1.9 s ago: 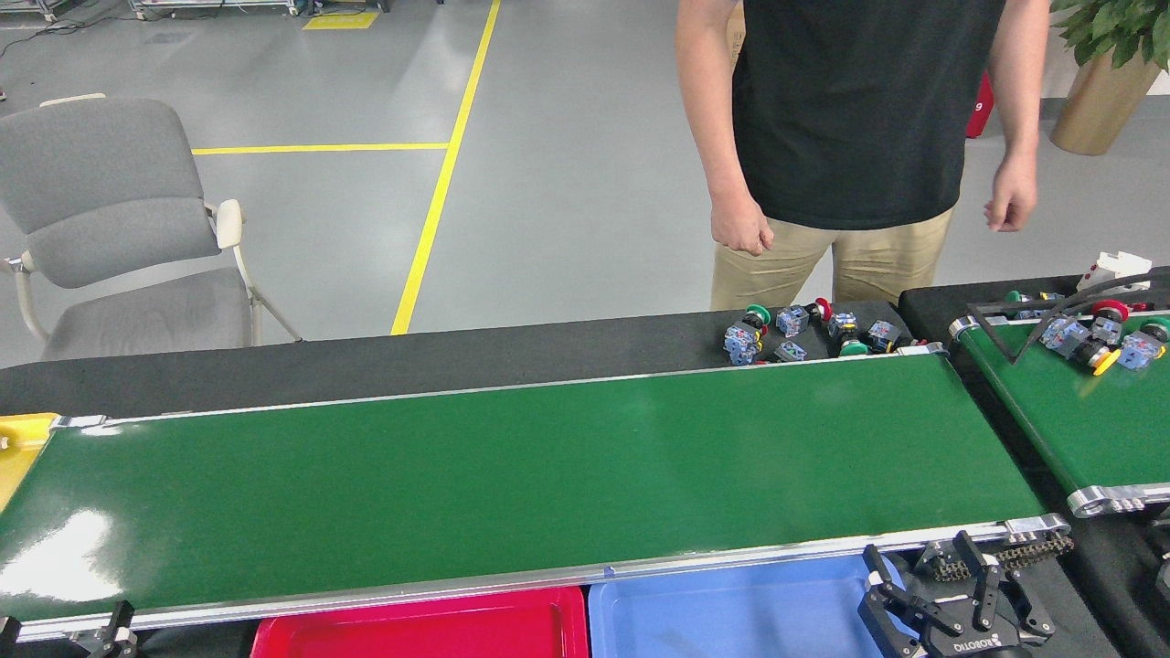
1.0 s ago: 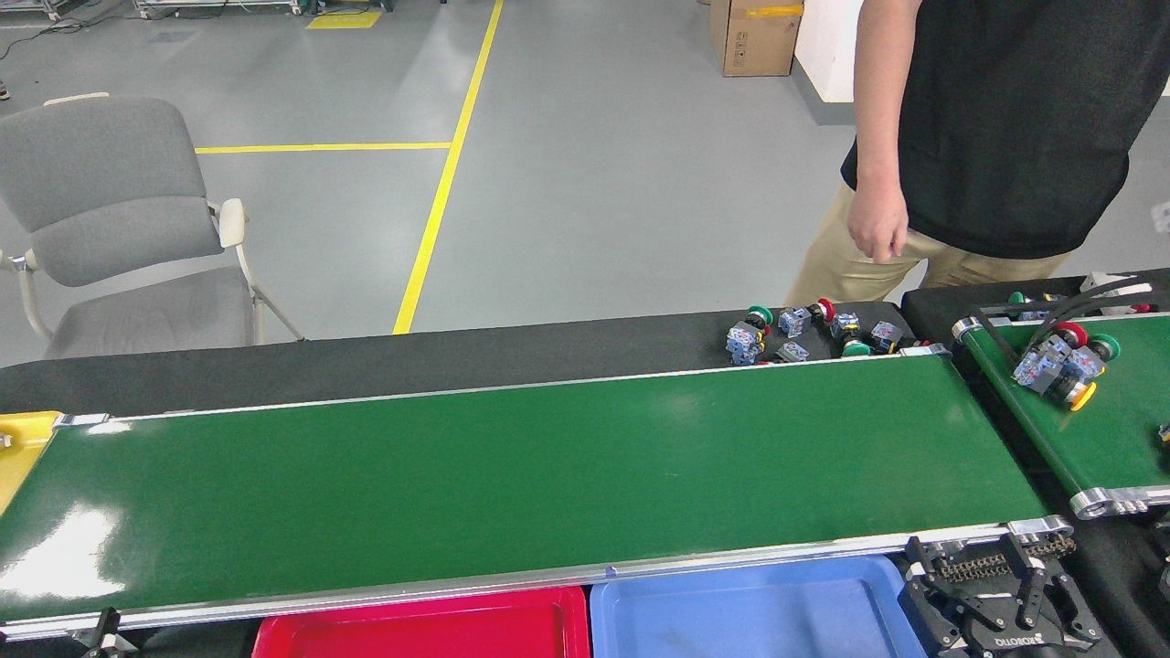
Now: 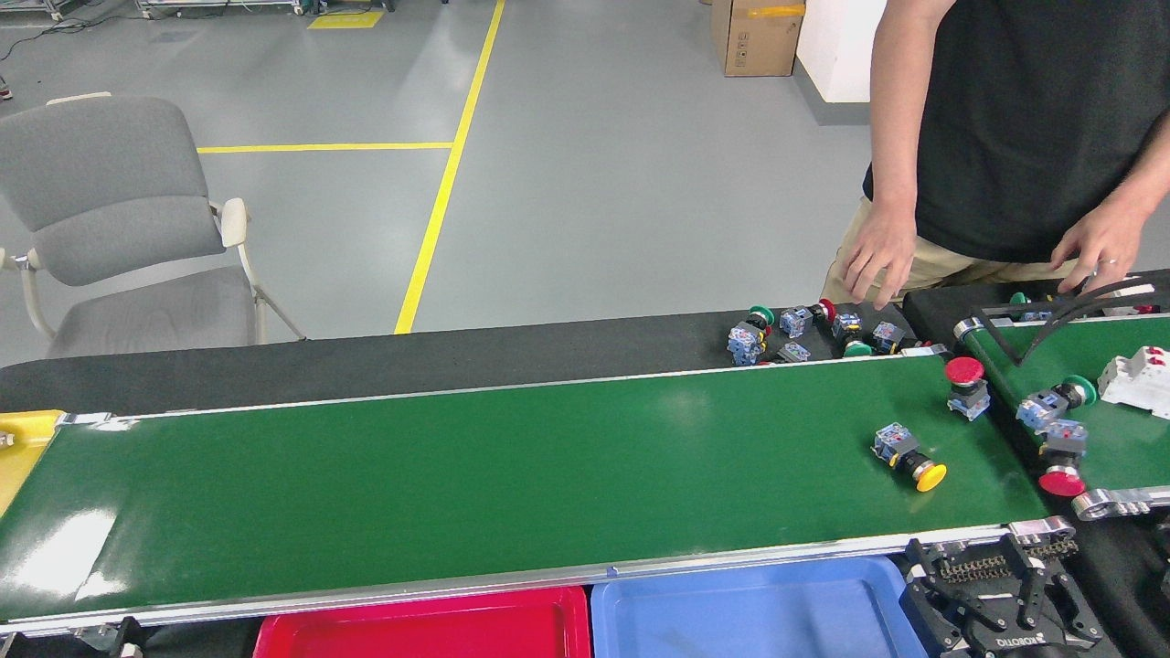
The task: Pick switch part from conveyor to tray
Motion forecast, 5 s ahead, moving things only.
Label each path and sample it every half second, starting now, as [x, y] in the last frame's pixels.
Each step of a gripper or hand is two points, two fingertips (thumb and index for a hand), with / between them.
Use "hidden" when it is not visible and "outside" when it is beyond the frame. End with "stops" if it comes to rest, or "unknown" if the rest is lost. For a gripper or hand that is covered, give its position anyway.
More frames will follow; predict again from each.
yellow push-button switch: [909, 457] [879, 463] [845, 467] [810, 468] [752, 470] [575, 609] hidden hidden hidden hidden hidden
red push-button switch: [967, 386] [890, 395] [852, 400] [819, 402] [781, 405] [743, 407] [701, 409] [665, 411] [631, 414] [602, 415] [569, 416]
green push-button switch: [1055, 402] [953, 409] [911, 414] [879, 416] [839, 418] [800, 420] [756, 423] [719, 425] [687, 428] [653, 430] [619, 433]
red push-button switch: [1062, 457] [991, 476] [953, 480] [911, 478] [869, 480] [826, 482] [780, 484] [740, 487] [702, 490] [644, 514] [527, 630]
white circuit breaker: [1137, 380] [1106, 390] [1051, 397] [948, 400] [909, 403] [875, 405] [831, 406] [794, 409] [762, 412] [730, 415] [695, 418]
green push-button switch: [850, 334] [913, 315] [1112, 323] [1152, 376] [1118, 396] [1068, 402] [983, 428] [949, 439] [920, 445] [889, 451] [854, 456]
green push-button switch: [1035, 303] [1054, 279] hidden [1165, 360] [1158, 355] [1131, 363] [1091, 368] [1072, 382] [1048, 398] [1007, 426] [968, 446]
red push-button switch: [894, 340] [946, 324] hidden hidden [1124, 364] [1097, 367] [1053, 376] [976, 372] [917, 369] [900, 372] [893, 367]
green push-button switch: hidden hidden hidden hidden hidden hidden [1166, 349] [1150, 364] [1118, 373] [1088, 383] [1061, 399]
green push-button switch: [750, 333] [758, 336] [762, 336] [764, 338] [750, 330] [735, 330] [707, 335] [710, 333] [872, 281] [1049, 249] hidden
red push-button switch: [806, 316] [816, 319] [820, 320] [822, 320] [823, 321] [815, 327] [783, 336] [885, 285] [1027, 226] [1057, 228] hidden
red push-button switch: [786, 356] [794, 358] [798, 358] [800, 358] [801, 357] [801, 355] [792, 356] [885, 308] [1010, 245] [1042, 238] hidden
red push-button switch: hidden hidden hidden hidden [766, 344] [766, 345] [743, 343] [746, 337] [877, 281] [1049, 245] hidden
white circuit breaker with red levers: [1115, 289] [1131, 294] [1136, 294] [1137, 294] [1137, 294] [1137, 294] [1131, 293] [1134, 294] [1140, 296] [1148, 302] hidden
hand on the left: [899, 280]/[879, 307] [946, 291]/[913, 312] [1123, 311]/[1090, 328] [986, 256]/[967, 275] [821, 296]/[792, 303] [758, 321]/[737, 324] [753, 329]/[723, 338] [760, 331]/[727, 334] [892, 259]/[863, 275] [1075, 220]/[1053, 253] [1153, 305]/[1140, 330]
hand on the right: [1055, 263]/[1062, 289] [1047, 262]/[1064, 287] outside outside [861, 278]/[865, 318] [832, 302]/[839, 334] [799, 316]/[794, 347] [893, 262]/[897, 290] [1038, 212]/[1024, 241] outside outside
robot's left gripper: [25, 636]/[129, 624] [31, 635]/[133, 624] [42, 631]/[143, 621] [51, 623]/[151, 614] [45, 624]/[145, 614] [41, 625]/[141, 614] [39, 633]/[140, 622] [46, 627]/[146, 617] [47, 625]/[147, 615] [48, 617]/[147, 607] [39, 611]/[140, 603]
robot's right gripper: [1005, 542]/[918, 546] [980, 507]/[896, 512] [916, 487]/[841, 498] [816, 455]/[785, 461] [781, 459]/[777, 460] [594, 561]/[554, 643] [713, 537]/[647, 579] [932, 551]/[850, 559] [750, 477]/[688, 514] [655, 492]/[649, 496] [558, 582]/outside

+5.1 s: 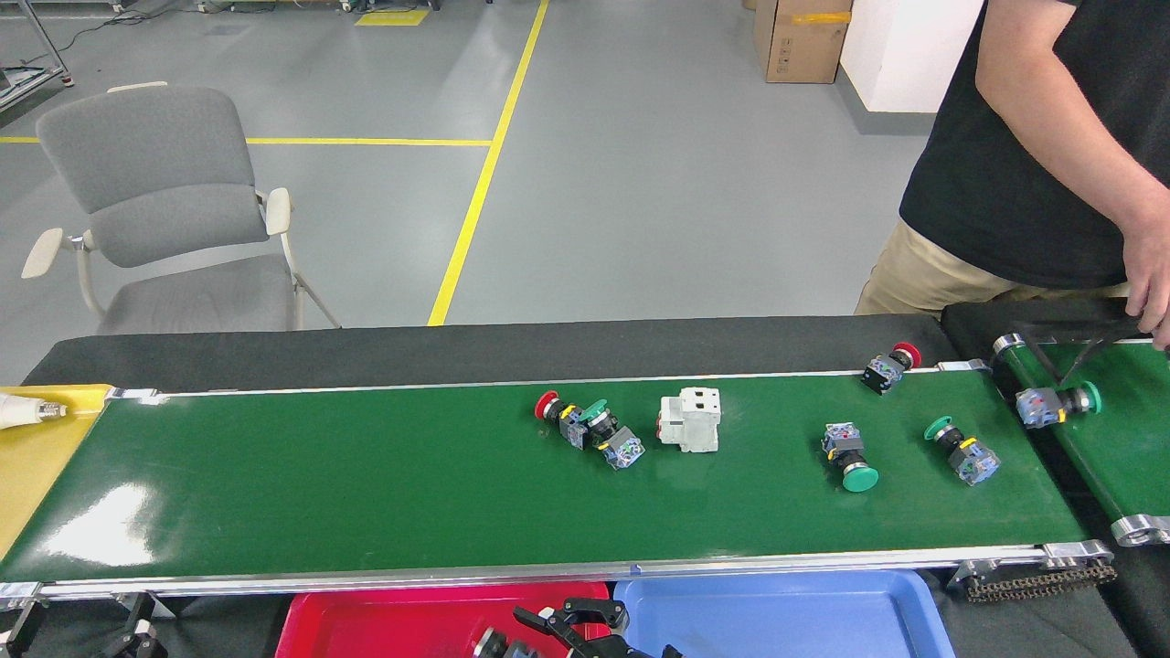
red push-button switch: [563, 417] [488, 424] [452, 428] [424, 424] [391, 422] [342, 435] [313, 436] [283, 434] [271, 423] [249, 416] [210, 419]
green push-button switch: [612, 433] [537, 440] [500, 442] [469, 440] [433, 440] [428, 433] [445, 462] [449, 532] [438, 608] [467, 635] [475, 639]
white circuit breaker: [689, 419] [616, 420] [578, 422] [550, 422] [510, 426] [466, 430] [503, 464] [525, 500] [488, 498] [456, 498] [414, 500]
green push-button switch: [848, 457] [773, 448] [736, 450] [705, 451] [677, 451] [586, 486] [520, 612] [536, 641] [552, 638] stops
green push-button switch: [962, 450] [883, 436] [845, 437] [817, 442] [778, 446] [732, 446] [702, 453] [670, 457] [653, 461] [624, 462] [582, 462]
red push-button switch: [892, 366] [849, 348] [803, 354] [810, 355] [810, 355] [968, 239] [1159, 320] [1159, 357] [1149, 377] [1140, 399] [1104, 410]
green push-button switch: [1057, 402] [900, 379] [860, 378] [837, 384] [802, 387] [757, 387] [732, 392] [705, 397] [694, 403] [667, 404] [629, 404]
green push-button switch: hidden [1132, 384] [1071, 393] [999, 426] [942, 440] [893, 440] [866, 449] [837, 456] [823, 467] [794, 470] [690, 513]
red push-button switch: hidden [1148, 345] [1109, 347] [1078, 360] [1043, 365] [984, 405] [955, 442] [930, 450] [920, 466] [893, 472] [849, 472]
red push-button switch: hidden hidden [1152, 324] [1122, 336] [1078, 340] [1057, 360] [1029, 376] [993, 394] [985, 408] [962, 415] [921, 414]
red push-button switch: hidden hidden hidden hidden [1165, 373] [1128, 376] [1105, 389] [1076, 419] [1050, 475] [1019, 493] [974, 493]
white circuit breaker with red levers: hidden [1115, 287] [1108, 285] [1128, 292] [1128, 292] [1137, 227] hidden hidden hidden hidden [1146, 409]
hand on the left: [1166, 320]/[1155, 344] [1043, 238]/[1014, 260] [981, 270]/[971, 283] [990, 287]/[969, 299] [878, 333]/[847, 354] [1003, 235]/[981, 240] [1162, 252]/[1142, 266] [1130, 246]/[1104, 259] [1072, 303]/[1051, 315] [1066, 320]/[1046, 333] [1063, 319]/[1043, 332]
hand on the right: outside outside [1082, 261]/[1148, 274] [1091, 285]/[1148, 292] [1091, 283]/[1152, 296] [1124, 202]/[1164, 238] outside outside outside outside outside
robot's left gripper: [43, 605]/[144, 598] [234, 502]/[315, 514] [382, 472]/[453, 485] [418, 455]/[486, 470] [414, 446]/[482, 460] [424, 444]/[443, 446] [469, 488]/[482, 493] [383, 514]/[397, 518] [339, 604]/[382, 635] [322, 589]/[395, 617] [242, 593]/[326, 597]
robot's right gripper: [542, 597]/outside [799, 538]/[722, 556] [843, 507]/[763, 513] [718, 442]/[678, 448] [678, 445]/[675, 446] [584, 474]/[581, 476] [537, 561]/[479, 639] [900, 544]/[819, 552] [925, 550]/[842, 553] [796, 462]/[768, 465] [707, 472]/[701, 475]

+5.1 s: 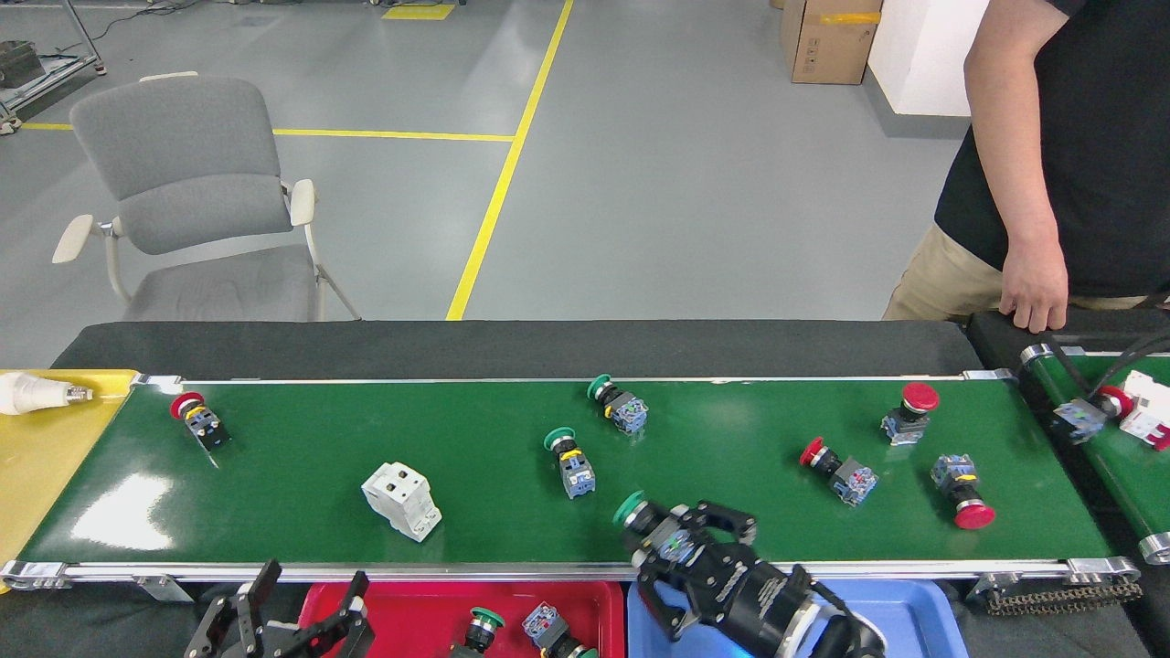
red push-button switch: [199, 420] [136, 434] [84, 443] [51, 446] [6, 479] [2, 481] hidden hidden hidden [0, 479] [0, 479]
green push-button switch: [473, 640] [458, 645] [448, 647] [455, 644] [473, 636] [470, 637] [458, 643] [453, 647] [460, 644] stops
white circuit breaker: [402, 501] [340, 511] [295, 510] [292, 491] [340, 463] [315, 469] [429, 498] [651, 590] [722, 650] stops
green push-button switch: [558, 636] [542, 640] [533, 642] [542, 639] [561, 634] [560, 635] [547, 639] [542, 642] [550, 640] stops
green push-button switch: [570, 462] [511, 467] [461, 470] [432, 468] [418, 459] [374, 460] [319, 468] [267, 477] [238, 472] [210, 466] [187, 459]
red push-button switch: [1091, 411] [997, 406] [945, 401] [920, 408] [911, 420] [868, 418] [816, 414] [765, 412] [734, 415] [705, 416] [661, 415]
green push-button switch: [618, 404] [562, 407] [514, 409] [489, 408] [478, 402] [437, 403] [386, 408] [335, 415] [308, 411] [285, 407] [249, 406]
green push-button switch: [656, 528] [514, 640] [483, 654] [490, 652] [510, 647] [509, 648] [498, 653] [490, 654] hidden [508, 651] [506, 649]
red push-button switch: [837, 472] [779, 467] [728, 466] [699, 468] [659, 491] [526, 590] hidden hidden hidden hidden hidden
red push-button switch: [909, 413] [850, 407] [800, 404] [773, 409] [761, 415] [718, 413] [667, 413] [617, 414] [586, 415] [556, 415] [514, 413]
red push-button switch: [962, 492] [901, 483] [848, 479] [819, 484] [802, 493] [756, 493] [704, 491] [652, 491] [617, 493] [583, 493] [538, 492]
white circuit breaker with red levers: [1146, 409] [1099, 405] [1050, 415] [1015, 439] [1008, 457] [963, 456] [910, 449] [860, 444] [829, 449] [798, 453] [749, 446]
hand on the left: [1060, 318]/[1040, 331] [1032, 309]/[1013, 320] [1015, 304]/[996, 315] [1031, 310]/[1011, 321] [1071, 325]/[1050, 336] [1065, 323]/[1045, 334] [1046, 315]/[1026, 326] [1028, 306]/[1007, 318] [1042, 313]/[1022, 324] [1057, 320]/[1037, 331] [1055, 318]/[1035, 329]
hand on the right: outside [1108, 283]/[1155, 302] [1113, 286]/[1157, 302] [1121, 291]/[1159, 303] outside outside [1145, 299]/[1167, 310] [1127, 288]/[1164, 301] [1135, 292]/[1166, 303] outside [1152, 302]/[1168, 311]
robot's left gripper: [279, 565]/[360, 576] [298, 537]/[375, 553] [278, 512]/[354, 517] [306, 488]/[306, 488] [364, 452]/[366, 453] [324, 461]/[326, 461] [448, 488]/[451, 490] [643, 579]/[714, 641] [308, 492]/[393, 500] [104, 525]/[193, 516] [116, 477]/[195, 464]
robot's right gripper: [673, 498]/[621, 555] [688, 510]/[635, 563] [900, 536]/[819, 539] [754, 467]/[680, 480] [694, 462]/[686, 464] [551, 563]/[487, 636] [841, 477]/[763, 493] [1075, 570]/[983, 557] [960, 515]/[879, 520] [853, 465]/[781, 481] [771, 436]/[707, 455]

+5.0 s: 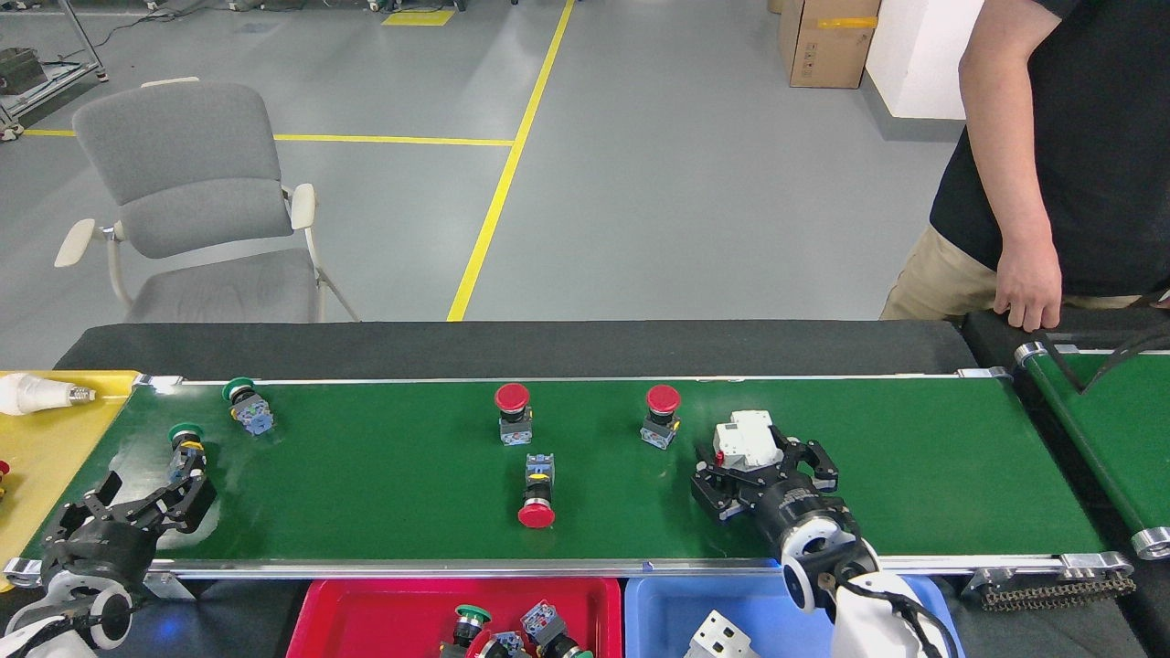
green push-button switch: [463, 638] [440, 645] [429, 651] [442, 651] [442, 651] [439, 651] [436, 653] [436, 652] [441, 651] [437, 651] [417, 652]
white circuit breaker: [722, 643] [698, 638] [689, 636] [704, 644] stops
green push-button switch: [552, 632] [528, 638] [517, 642] [529, 643] [534, 642] [532, 642] [530, 643] [529, 643] [532, 642] [535, 640] [551, 632]
green push-button switch: [186, 459] [110, 476] [70, 505] [273, 530] [478, 639] [473, 631] [469, 632] [469, 632] [475, 630] [486, 636] [506, 627]
red push-button switch: [660, 415] [592, 415] [535, 421] [514, 423] [480, 426] [437, 430] [391, 434] [349, 437] [318, 437] [271, 441] [229, 445]
green push-button switch: [249, 406] [174, 428] [111, 447] [115, 442] [84, 440] [40, 442] [6, 445] stops
green push-button switch: [506, 649] [482, 652] [473, 656] [483, 656] hidden hidden hidden hidden hidden hidden hidden
red push-button switch: [514, 413] [444, 422] [384, 431] [360, 430] [327, 432] [284, 435] [236, 440] [194, 444] [164, 443] [118, 447] [75, 451]
red push-button switch: [537, 492] [470, 497] [411, 508] [383, 508] [346, 510] [300, 515] [250, 520] [207, 519] [231, 532] [451, 623] [450, 633]
white circuit breaker with red levers: [748, 446] [701, 423] [825, 562] [875, 633] [877, 634] [875, 634] [871, 634] [871, 634] [876, 632] stops
hand on the left: [1055, 318]/[1035, 329] [1003, 301]/[984, 312] [971, 293]/[954, 303] [986, 284]/[972, 296] [912, 204]/[915, 221] [815, 172]/[804, 183] [727, 149]/[717, 158] [665, 145]/[656, 154] [563, 137]/[554, 148] [435, 176]/[424, 187] [329, 224]/[318, 235]
hand on the right: [1152, 302]/[1168, 311] [1099, 282]/[1142, 299] [1066, 271]/[1104, 289] [1093, 280]/[1137, 298] outside outside outside [824, 195]/[827, 230] [610, 219]/[607, 241] [567, 249]/[576, 263] [511, 221]/[520, 235]
robot's left gripper: [117, 477]/[196, 463] [69, 499]/[130, 479] [38, 508]/[53, 502] [279, 546]/[293, 551] [395, 613]/[462, 650] [111, 639]/[207, 623] [188, 558]/[277, 564] [160, 508]/[239, 506] [212, 509]/[216, 509] [409, 602]/[475, 638] [139, 587]/[228, 573]
robot's right gripper: [770, 435]/[706, 453] [692, 413]/[685, 417] [870, 529]/[818, 579] [946, 501]/[865, 507] [965, 526]/[881, 527] [956, 530]/[873, 537] [942, 532]/[861, 544] [938, 532]/[857, 544] [935, 536]/[854, 549] [941, 536]/[857, 551] [927, 556]/[846, 576]

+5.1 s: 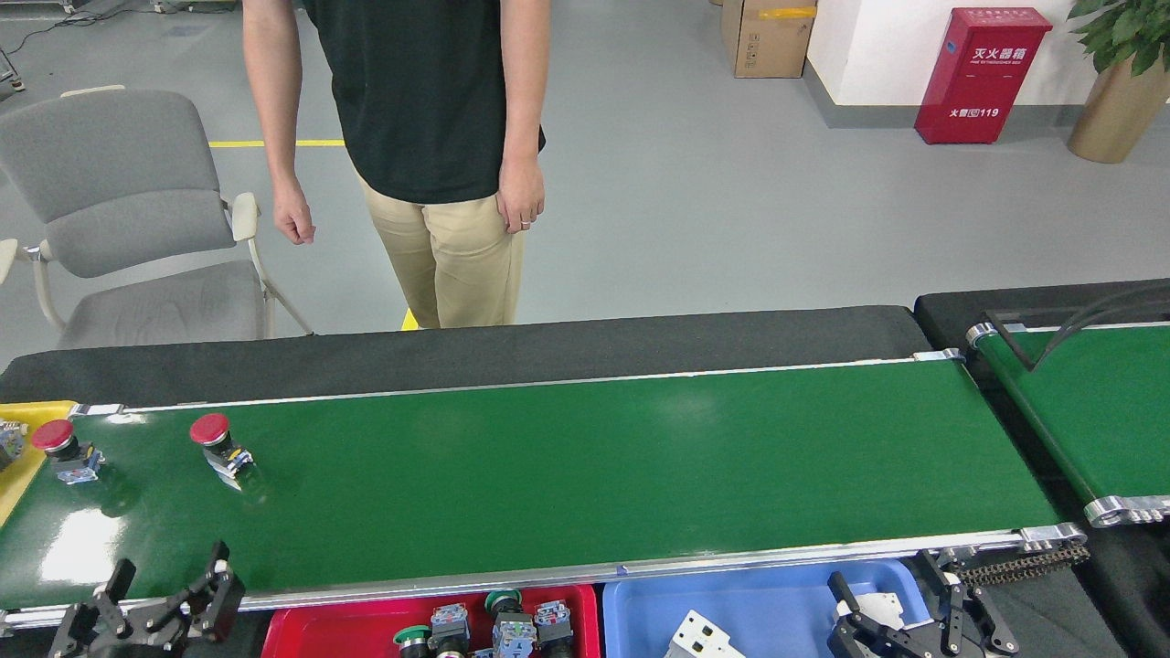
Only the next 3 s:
red push-button switch: hidden hidden hidden hidden [9, 489] [22, 469] [24, 470]
green push-button switch: [413, 653] [403, 654] [388, 656] [403, 654] [423, 650] stops
green push-button switch: [554, 631] [544, 632] [530, 634] [544, 632] [563, 630] [574, 629] [574, 629]
green push-button switch: [510, 625] [500, 627] [487, 629] [500, 626] [520, 622] [531, 620] [530, 621]
red push-button switch: [221, 446] [162, 460] [87, 479] [220, 502] [365, 560] [387, 612] [364, 618]
red push-button switch: [68, 451] [12, 474] hidden hidden [16, 446] [31, 432] [31, 433]
red push-button switch: [450, 634] [439, 638] [424, 643] [440, 637] [460, 631] [473, 627] [472, 627]
white circuit breaker with red levers: [872, 623] [862, 616] [847, 607] [862, 615] [883, 626] [894, 632] [894, 632]
hand on the left: [311, 232]/[300, 243] [260, 236]/[248, 245] [208, 259]/[193, 268] [172, 296]/[156, 303] [107, 349]/[86, 354] [47, 401]/[16, 427] [62, 417]/[18, 492]
hand on the right: [501, 216]/[510, 230] [431, 273]/[440, 286] [412, 312]/[421, 326] [422, 304]/[431, 317] [407, 283]/[417, 296] [363, 258]/[377, 272] [347, 258]/[362, 272]
robot's left gripper: [134, 563]/[221, 548] [101, 499]/[182, 480] [100, 468]/[127, 459] [192, 439]/[203, 437] [405, 527]/[470, 561] [197, 527]/[280, 527] [113, 593]/[208, 587]
robot's right gripper: [921, 557]/[841, 576] [911, 558]/[831, 578] [877, 558]/[801, 583] [886, 557]/[809, 581] [889, 547]/[812, 569] [899, 548]/[820, 568] [933, 552]/[852, 567]

